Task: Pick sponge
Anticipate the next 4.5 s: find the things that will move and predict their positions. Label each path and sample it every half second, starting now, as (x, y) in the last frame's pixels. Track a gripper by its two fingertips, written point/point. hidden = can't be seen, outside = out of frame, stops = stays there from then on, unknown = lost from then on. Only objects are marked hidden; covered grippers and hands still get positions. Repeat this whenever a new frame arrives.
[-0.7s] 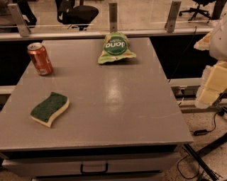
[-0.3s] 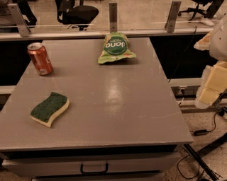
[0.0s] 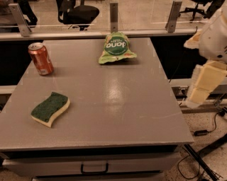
green and yellow sponge: (50, 109) (50, 109) (50, 109) (50, 109) (50, 109) (49, 110) (48, 111) (48, 109) (49, 101) (52, 93)
robot gripper: (191, 105)/(185, 45) (165, 104)/(157, 46) (138, 102)/(132, 48) (111, 103)/(108, 54) (83, 111)/(84, 68) (72, 114)/(72, 82) (61, 117)/(60, 95) (55, 116)/(53, 101) (58, 107)/(55, 93) (63, 98)/(60, 83)

